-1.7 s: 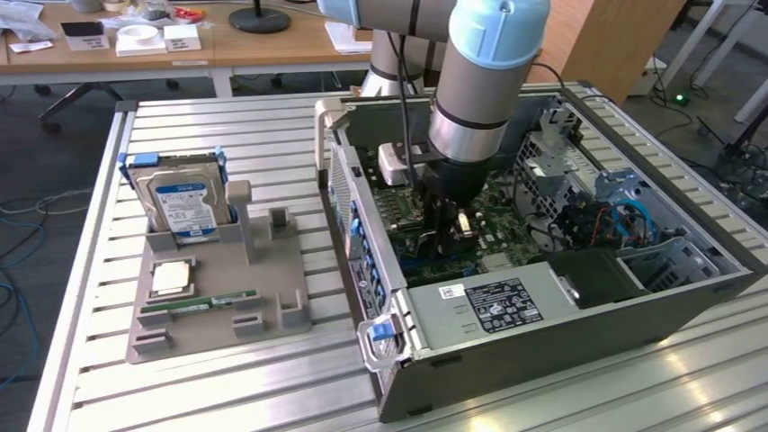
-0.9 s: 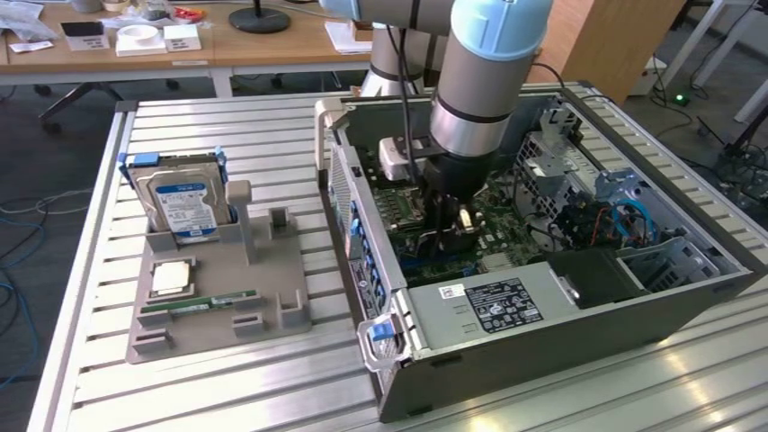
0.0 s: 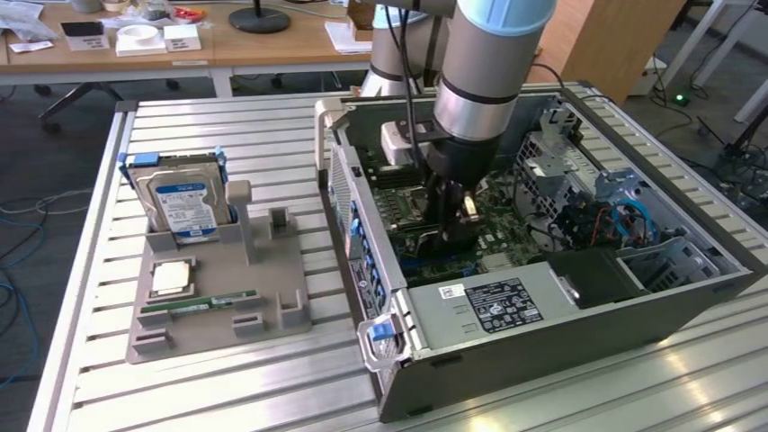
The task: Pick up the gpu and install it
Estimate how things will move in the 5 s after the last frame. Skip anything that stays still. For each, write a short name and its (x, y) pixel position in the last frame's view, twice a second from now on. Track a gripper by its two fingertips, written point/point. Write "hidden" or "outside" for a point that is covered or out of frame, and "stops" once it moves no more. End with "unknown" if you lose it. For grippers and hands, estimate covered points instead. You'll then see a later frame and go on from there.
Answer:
gripper: (431, 221)/(441, 245) (433, 214)/(444, 238) (435, 207)/(446, 232) (436, 204)/(447, 228) (436, 204)/(447, 228) (436, 204)/(447, 228) (436, 203)/(447, 227) (437, 199)/(449, 223) (439, 194)/(450, 218) stops

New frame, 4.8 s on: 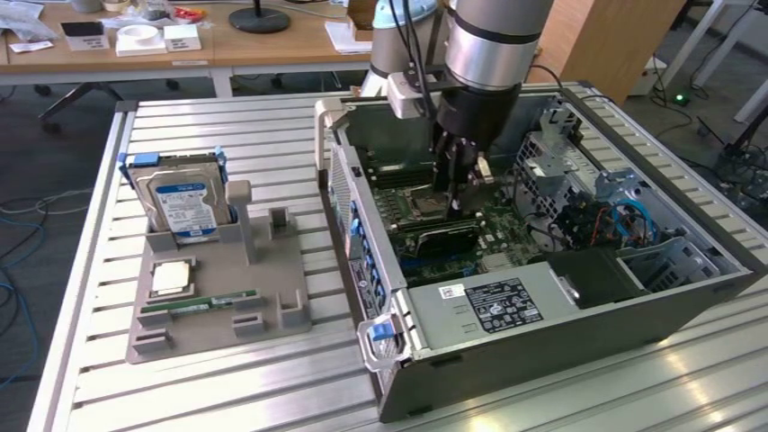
gripper: (439, 192)/(450, 216) (440, 190)/(451, 213) (441, 189)/(452, 212) (441, 189)/(453, 212) (446, 188)/(457, 211) (446, 188)/(458, 211) (446, 188)/(458, 211) (446, 189)/(457, 211) (449, 196)/(454, 205) stops

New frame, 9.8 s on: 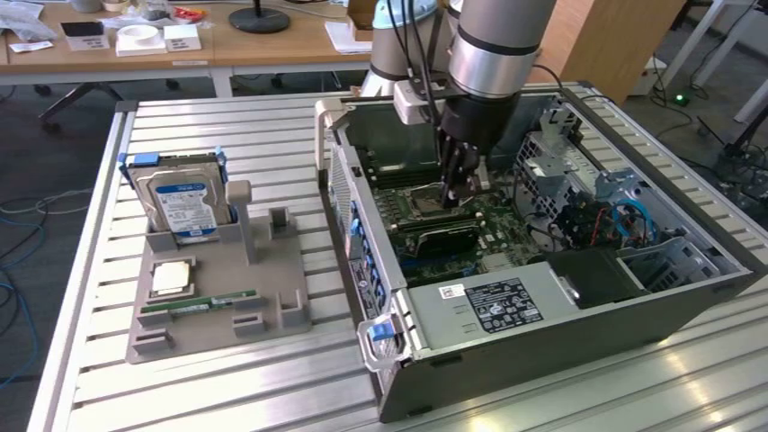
gripper: (447, 205)/(447, 206) (445, 206)/(445, 207) (444, 209)/(444, 209) (445, 212)/(445, 212) (442, 215)/(443, 215) (441, 216)/(441, 216) (441, 216)/(441, 216) (441, 218)/(441, 218) stops

